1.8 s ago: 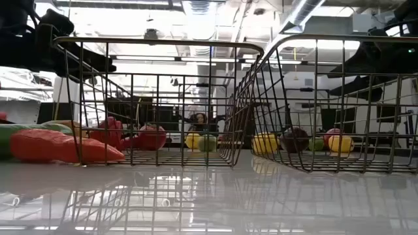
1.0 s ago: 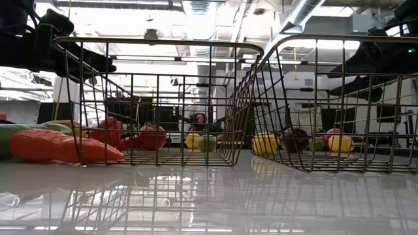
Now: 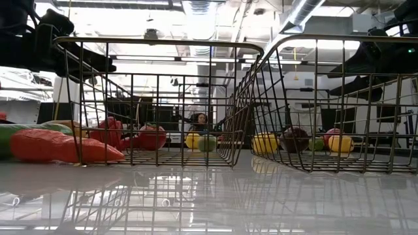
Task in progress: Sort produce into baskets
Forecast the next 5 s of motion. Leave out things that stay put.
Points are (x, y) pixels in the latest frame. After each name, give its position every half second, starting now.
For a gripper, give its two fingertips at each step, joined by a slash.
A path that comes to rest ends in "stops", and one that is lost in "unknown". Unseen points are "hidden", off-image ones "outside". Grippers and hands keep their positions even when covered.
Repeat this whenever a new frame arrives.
dark red apple: (294, 140) (294, 140) (294, 140) (294, 140) (294, 140) (294, 140) (294, 140) (294, 140) (294, 140) (290, 110) (300, 60)
robot's left gripper: (115, 69)/(112, 63) (115, 69)/(112, 63) (115, 70)/(112, 62) (115, 39)/(109, 23) (109, 16)/(104, 0) (137, 4)/outside outside (138, 2)/outside (136, 6)/outside (136, 6)/outside (136, 10)/outside
robot's right gripper: (326, 77)/(329, 94) (326, 77)/(329, 94) (326, 77)/(329, 94) (326, 77)/(329, 94) (323, 59)/(329, 76) (299, 63)/(310, 73) (281, 102)/(294, 105) (286, 126)/(300, 126) (291, 143)/(304, 141) (288, 120)/(298, 121) (296, 55)/(299, 69)

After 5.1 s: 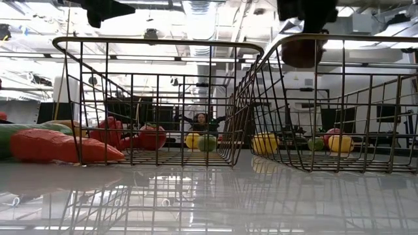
dark red apple: (302, 50) (282, 133) (300, 135) (314, 137) stops
yellow lemon: (265, 144) (265, 144) (265, 144) (265, 144) (265, 144) (265, 144) (265, 144) (266, 144) (266, 144) (273, 143) (278, 143)
robot's left gripper: (136, 11)/outside (137, 13)/(140, 1) (141, 14)/(143, 3) (140, 15)/(143, 5) (140, 16)/(143, 6) stops
robot's right gripper: (303, 49)/(304, 66) (291, 68)/(294, 78) (266, 104)/(277, 107) (260, 128)/(269, 128) (257, 135)/(266, 135) (254, 122)/(264, 123) (252, 130)/(264, 130) (257, 135)/(270, 136) (254, 135)/(267, 136) (261, 147)/(274, 148) (273, 149)/(281, 148)

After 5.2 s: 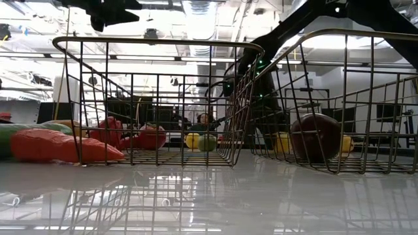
yellow lemon: (280, 143) (274, 112) (277, 79) (306, 86) (286, 140) (280, 142) stops
yellow lemon: (341, 144) (341, 144) (341, 144) (341, 144) (341, 144) (341, 144) (340, 144) (335, 133) (324, 107) (311, 78) (306, 71)
robot's right gripper: (275, 149)/(282, 148) (266, 118)/(273, 118) (265, 69)/(271, 76) (295, 65)/(297, 74) (294, 79)/(302, 80) (324, 123)/(339, 118) (328, 146)/(342, 137) (336, 148)/(345, 141) (301, 99)/(311, 99) (297, 66)/(301, 72) (295, 75)/(300, 81)

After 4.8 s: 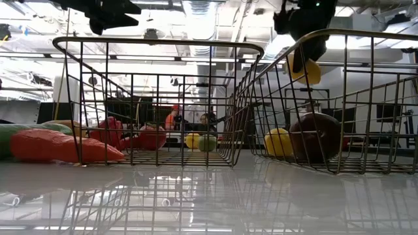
yellow lemon: (304, 69) (317, 84) (364, 133) (376, 144) stops
robot's right gripper: (294, 74)/(299, 78) (302, 78)/(305, 85) (303, 75)/(304, 90) (290, 66)/(294, 78) (291, 99)/(301, 100) (301, 116)/(315, 116) (309, 140)/(324, 138) (307, 150)/(319, 147) (302, 120)/(310, 119) (304, 68)/(306, 76) (314, 88)/(313, 95)

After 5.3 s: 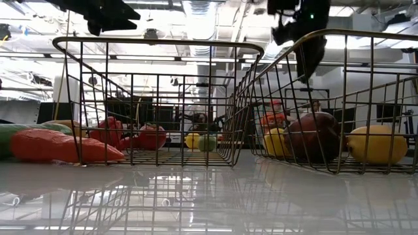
bright red apple: (337, 139) (337, 139) (337, 139) (337, 139) (337, 139) (337, 139) (340, 134) (306, 87) (320, 80) (334, 103) (347, 126)
robot's left gripper: (137, 27)/(141, 19) (137, 27)/(141, 19) (137, 27)/(141, 19) (137, 27)/(140, 20) (137, 27)/(140, 20) (137, 29)/(140, 21) (137, 29)/(140, 22) (137, 28)/(140, 21) (142, 20)/(143, 10) (134, 79)/(142, 78) (107, 99)/(114, 101)
robot's right gripper: (300, 83)/(304, 84) (310, 100)/(323, 98) (308, 118)/(323, 113) (318, 137)/(334, 128) (321, 139)/(336, 128) (327, 142)/(338, 131) (333, 137)/(340, 128) (298, 84)/(306, 87) (309, 44)/(309, 63) (312, 45)/(310, 59) (301, 37)/(296, 51)

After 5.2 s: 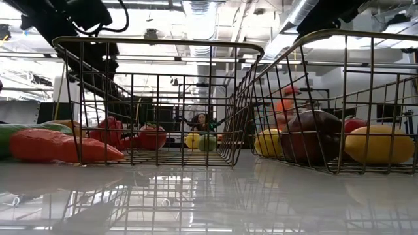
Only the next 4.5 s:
red bell pepper: (106, 134) (106, 134) (104, 130) (111, 109) (137, 82) (156, 107) (185, 132) (193, 133) stops
green cucumber: (23, 140) (23, 140) (23, 140) (23, 140) (23, 140) (23, 140) (23, 140) (23, 140) (44, 108) (70, 68)
robot's left gripper: (111, 100)/(120, 101) (117, 117)/(127, 121) (107, 136)/(116, 142) (121, 101)/(130, 105) (168, 56)/(172, 43) (163, 38)/(171, 10) (49, 62)/(64, 46) (20, 113)/(37, 110) (12, 144)/(26, 143) (51, 81)/(60, 80)
robot's right gripper: (298, 33)/(293, 47) (291, 30)/(288, 44) (291, 36)/(287, 48) (277, 40)/(277, 50) (272, 42)/(274, 49) (279, 27)/(279, 37) (277, 24)/(276, 34) (280, 20)/(277, 32) (282, 16)/(277, 30) (282, 16)/(278, 31)

